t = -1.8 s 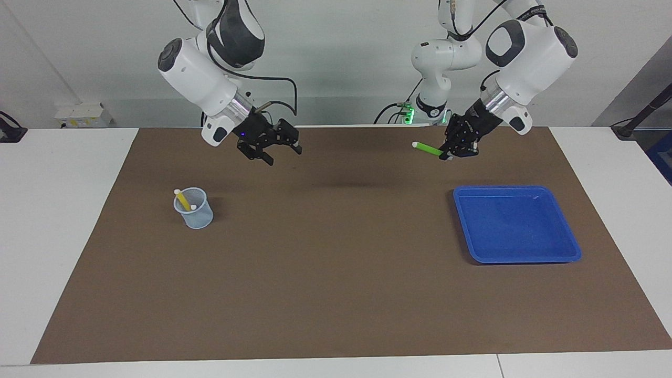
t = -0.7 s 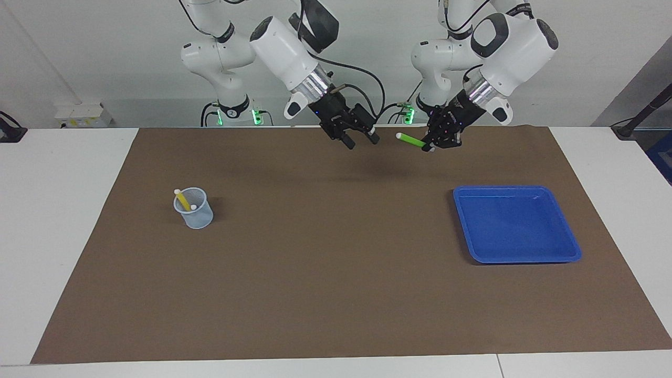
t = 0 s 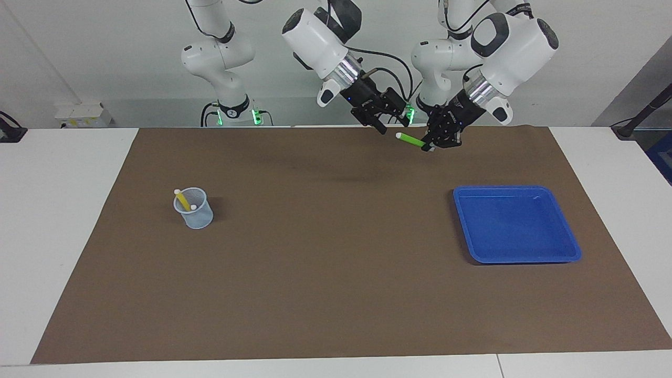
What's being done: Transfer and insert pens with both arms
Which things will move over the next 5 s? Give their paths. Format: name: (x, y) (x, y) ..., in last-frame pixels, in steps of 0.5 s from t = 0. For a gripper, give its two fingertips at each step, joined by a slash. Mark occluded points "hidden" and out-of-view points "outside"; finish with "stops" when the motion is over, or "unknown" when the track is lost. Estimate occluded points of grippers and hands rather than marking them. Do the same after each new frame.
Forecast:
green pen: (414, 142) (414, 142) (414, 142) (414, 142) (413, 143) (394, 154) (337, 162) (271, 164) (215, 171) (207, 188) (195, 195)
robot's left gripper: (425, 150)/(423, 145) (425, 150)/(423, 145) (425, 149)/(423, 145) (424, 149)/(423, 145) (428, 153)/(421, 138) (434, 155)/(423, 131) (438, 150)/(440, 133) (461, 146)/(479, 137) (495, 142)/(521, 137) (512, 147)/(540, 143) (506, 152)/(538, 148)
robot's right gripper: (386, 132)/(408, 124) (395, 136)/(410, 131) (399, 138)/(409, 135) (402, 137)/(407, 136) (402, 139)/(407, 138) (388, 149)/(393, 148) (331, 161)/(337, 159) (265, 159)/(271, 156) (205, 172)/(211, 168) (202, 185)/(207, 182) (195, 191)/(200, 187)

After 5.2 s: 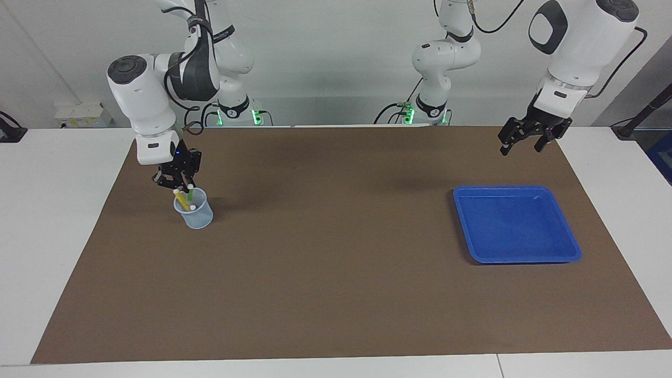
green pen: (190, 195) (197, 198) (200, 198) (197, 199) (197, 202) (196, 208) stops
robot's right gripper: (187, 191)/(192, 187) (193, 194)/(198, 190) (197, 195)/(202, 191) (192, 193)/(197, 189) (192, 196)/(197, 192) (187, 200)/(202, 188) (191, 188)/(216, 167) (199, 156)/(227, 137) (194, 147)/(224, 134) (190, 142)/(223, 131) (193, 148)/(229, 140)

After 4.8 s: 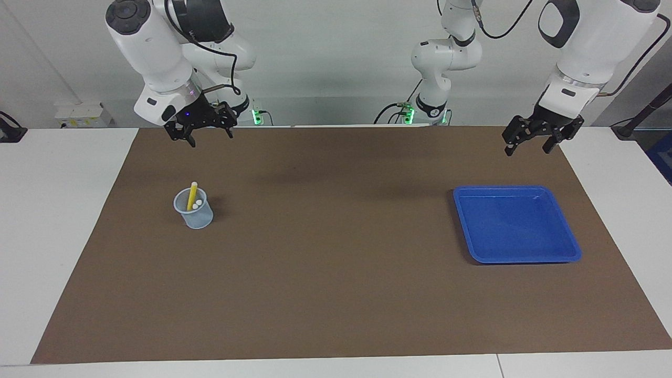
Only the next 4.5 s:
robot's right gripper: (195, 144)/(230, 136) (181, 153)/(218, 146) (182, 157)/(219, 150) (186, 159)/(223, 152) (182, 157)/(219, 151) (180, 143)/(218, 137) (148, 141)/(184, 139) (136, 139)/(172, 138) (144, 143)/(183, 142) (150, 145)/(189, 142)

